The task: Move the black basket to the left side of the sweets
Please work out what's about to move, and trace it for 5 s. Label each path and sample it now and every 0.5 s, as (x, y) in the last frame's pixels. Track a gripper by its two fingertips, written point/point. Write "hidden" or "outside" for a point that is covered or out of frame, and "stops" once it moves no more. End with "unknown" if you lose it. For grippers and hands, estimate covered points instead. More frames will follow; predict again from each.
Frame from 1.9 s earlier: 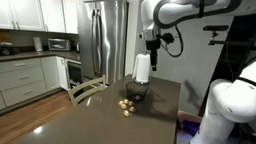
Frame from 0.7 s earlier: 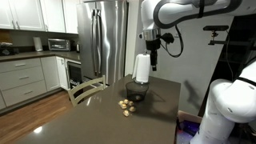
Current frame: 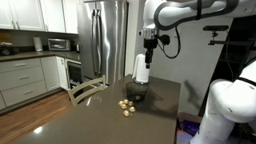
gripper: (150, 63)/(148, 68) (148, 66)/(145, 71) (150, 72)/(146, 75) (151, 77)/(146, 79) (150, 81)/(144, 83) (151, 83)/(146, 85) (150, 84)/(143, 85) (150, 86)/(143, 88) (149, 90)/(143, 90) (146, 90)/(144, 90) (144, 88)/(143, 88)

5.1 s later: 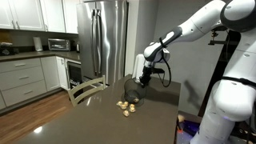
black mesh basket: (135, 90) (132, 87) (129, 82) (125, 91) (120, 99) (117, 108) (115, 115) (112, 120) (110, 122) stops
gold-wrapped sweet: (136, 100) (133, 97) (130, 93) (127, 102) (124, 111) (123, 119) (121, 126) (120, 131) (116, 135) (115, 136) (115, 136)
gripper: (143, 88)/(143, 88) (140, 85)/(140, 85) (137, 80)/(137, 80) (135, 82)/(135, 82) (129, 91)/(129, 91) (126, 101)/(126, 101) (123, 105)/(123, 105) (122, 109)/(121, 109) (122, 107)/(119, 109) (123, 102)/(118, 106) (121, 99)/(116, 103)

